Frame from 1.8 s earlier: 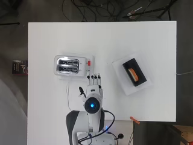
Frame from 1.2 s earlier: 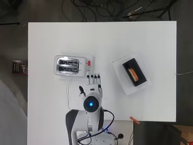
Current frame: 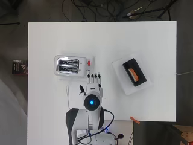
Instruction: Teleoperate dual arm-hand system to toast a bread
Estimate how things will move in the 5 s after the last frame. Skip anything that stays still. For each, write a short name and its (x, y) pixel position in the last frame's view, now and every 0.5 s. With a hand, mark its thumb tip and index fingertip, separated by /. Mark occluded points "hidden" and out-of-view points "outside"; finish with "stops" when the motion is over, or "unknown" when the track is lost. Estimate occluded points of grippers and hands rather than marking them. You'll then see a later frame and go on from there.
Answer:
five-fingered robot hand: (81, 85)/(88, 72) (81, 85)/(89, 71) (81, 85)/(89, 71) (82, 85)/(90, 71) (87, 84)/(96, 71) (92, 82)/(104, 72) (101, 80)/(115, 76) (113, 81)/(127, 81) (119, 81)/(133, 81) (125, 80)/(139, 80) (129, 81)/(142, 81)

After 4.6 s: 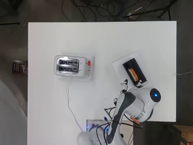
five-fingered robot hand: (127, 79)/(140, 80) (129, 81)/(143, 82) (132, 83)/(146, 83) (135, 85)/(149, 84) (139, 86)/(152, 87) (140, 84)/(153, 84) (132, 76)/(146, 77) (126, 75)/(140, 74) (121, 76)/(135, 72) (121, 77)/(135, 72) (124, 78)/(137, 73)

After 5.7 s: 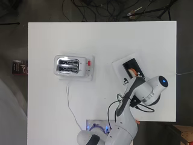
slice of bread: (133, 75) (132, 76) (132, 76) (132, 76) (131, 76) (131, 76) (131, 76) (131, 76) (130, 76) (130, 76) (128, 78)
black rectangular bread holder: (135, 72) (135, 72) (135, 72) (135, 72) (135, 72) (135, 72) (134, 72) (134, 72) (133, 73) (133, 73) (132, 76)
five-fingered robot hand: (125, 78)/(138, 73) (128, 77)/(141, 73) (131, 82)/(146, 77) (126, 82)/(139, 75) (123, 81)/(135, 74) (124, 79)/(136, 74) (125, 79)/(137, 75) (125, 80)/(136, 75) (125, 79)/(136, 74) (124, 79)/(134, 75) (124, 82)/(131, 78)

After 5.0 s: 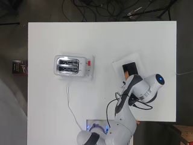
slice of bread: (128, 78) (126, 81) (126, 77) (124, 74) (117, 72) (106, 69) (94, 66) (86, 63) (78, 60) (74, 57) (73, 58)
black rectangular bread holder: (132, 76) (128, 80) (129, 80) stops
five-fingered robot hand: (124, 82)/(131, 78) (124, 85)/(130, 80) (125, 83)/(131, 78) (124, 81)/(130, 76) (119, 79)/(123, 73) (109, 75)/(112, 69) (97, 70)/(99, 64) (90, 67)/(90, 61) (82, 64)/(82, 58) (78, 61)/(77, 55) (75, 61)/(75, 55)

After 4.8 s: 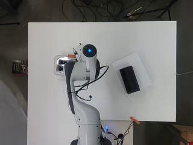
slice of bread: (73, 57) (72, 59) (70, 62) (69, 64) stops
five-fingered robot hand: (76, 61)/(75, 55) (74, 63)/(74, 56) (72, 65)/(72, 59) (70, 67)/(69, 61) (70, 67)/(69, 61) (70, 66)/(69, 60) (71, 66)/(70, 60) (69, 67)/(67, 58) (69, 66)/(70, 52) (73, 64)/(77, 50) (76, 63)/(86, 50)

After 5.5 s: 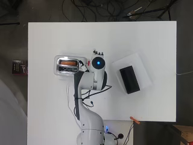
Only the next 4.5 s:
five-fingered robot hand: (80, 61)/(94, 50) (84, 60)/(99, 51) (86, 61)/(101, 53) (87, 62)/(102, 54) (88, 62)/(102, 54) (89, 62)/(101, 53) (88, 62)/(100, 54) (88, 62)/(100, 55) (88, 63)/(100, 56) (87, 63)/(99, 57)

